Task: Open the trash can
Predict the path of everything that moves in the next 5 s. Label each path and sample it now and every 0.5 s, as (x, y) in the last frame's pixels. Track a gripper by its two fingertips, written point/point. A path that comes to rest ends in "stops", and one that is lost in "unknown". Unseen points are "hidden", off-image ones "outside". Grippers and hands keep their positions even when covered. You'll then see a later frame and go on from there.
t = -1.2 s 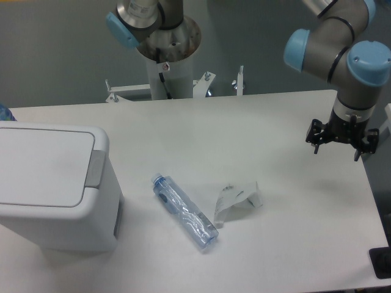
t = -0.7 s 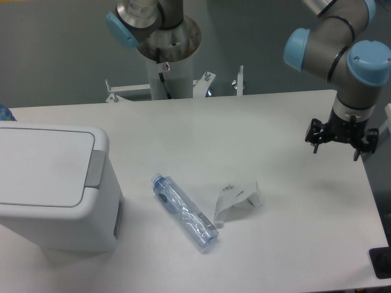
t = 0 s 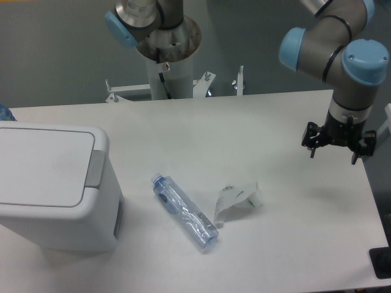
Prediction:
gripper: (353, 159)/(315, 153) (343, 166)/(304, 163) (337, 173)/(298, 172) (296, 180)/(256, 182) (250, 177)/(206, 177) (178, 177)/(130, 174) (154, 180)/(106, 175) (151, 172)/(105, 168) (147, 172)/(101, 168) stops

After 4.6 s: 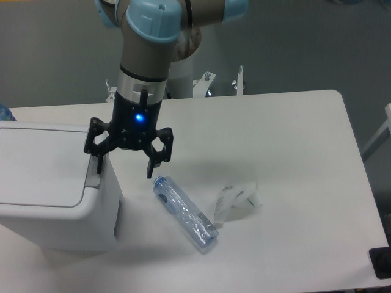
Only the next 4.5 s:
gripper: (148, 173)/(102, 169) (148, 175)/(102, 170) (148, 175)/(102, 170) (147, 176)/(102, 171) (146, 176)/(101, 172) (147, 174)/(100, 169) (214, 175)/(168, 174) (278, 173)/(238, 174) (325, 155)/(287, 158) (339, 156)/(301, 153)

